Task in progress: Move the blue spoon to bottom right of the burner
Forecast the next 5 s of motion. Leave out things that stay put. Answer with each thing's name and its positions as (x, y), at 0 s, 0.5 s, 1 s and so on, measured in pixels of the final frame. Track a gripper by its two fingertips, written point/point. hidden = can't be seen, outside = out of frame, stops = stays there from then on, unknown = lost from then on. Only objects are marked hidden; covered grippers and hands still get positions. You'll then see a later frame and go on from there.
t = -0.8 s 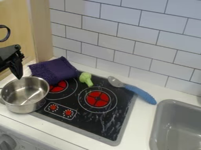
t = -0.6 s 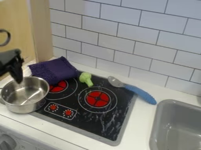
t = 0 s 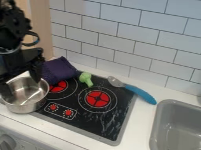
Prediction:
spoon with blue handle: (132, 89) (132, 89) (132, 89) (132, 89) (132, 89) (132, 89) (132, 89) (132, 89) (132, 82) (128, 79) (117, 88)
black robot gripper: (38, 83)/(9, 99) (81, 78)/(59, 92) (111, 78)/(92, 92) (142, 79)/(126, 92) (149, 83)/(133, 96) (148, 88)/(134, 99) (145, 89)/(134, 97) (142, 90)/(135, 96) (140, 84)/(134, 89) (135, 82)/(130, 87) (124, 93)/(119, 98)

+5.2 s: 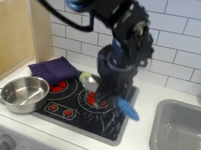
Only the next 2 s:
spoon with blue handle: (111, 98) (102, 109) (97, 114) (97, 118) (97, 122)
black robot gripper: (117, 103)/(111, 108) (108, 115)/(102, 121) (105, 119)/(97, 127) (107, 120)/(94, 132) (108, 121)/(91, 137)

